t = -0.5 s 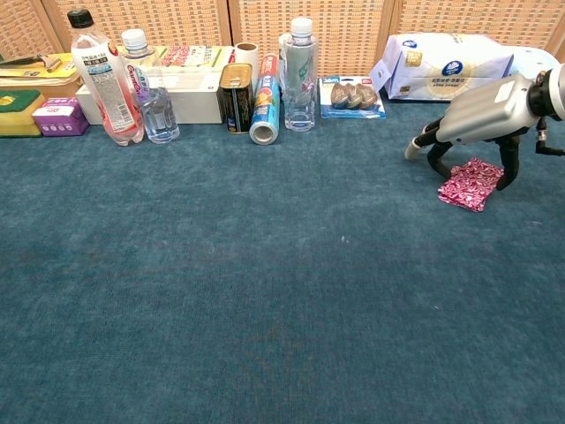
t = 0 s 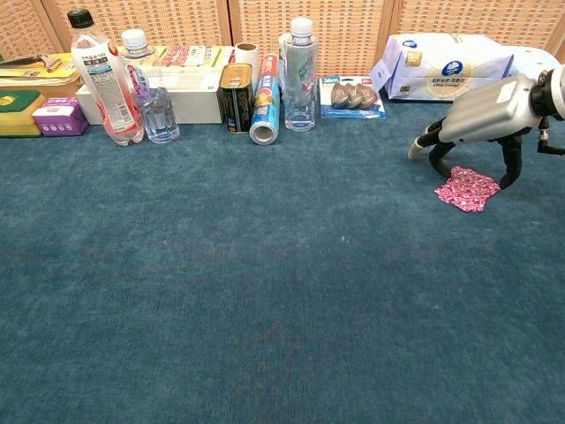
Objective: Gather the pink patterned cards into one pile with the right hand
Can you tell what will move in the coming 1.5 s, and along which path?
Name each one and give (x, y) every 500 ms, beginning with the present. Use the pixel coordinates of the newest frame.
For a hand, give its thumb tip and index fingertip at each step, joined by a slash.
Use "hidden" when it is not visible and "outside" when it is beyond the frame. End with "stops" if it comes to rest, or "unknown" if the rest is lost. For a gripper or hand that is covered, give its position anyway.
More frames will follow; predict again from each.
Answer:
silver and black robot hand: (501, 186)/(449, 176) (496, 180)/(423, 160) (531, 141)/(451, 87) outside

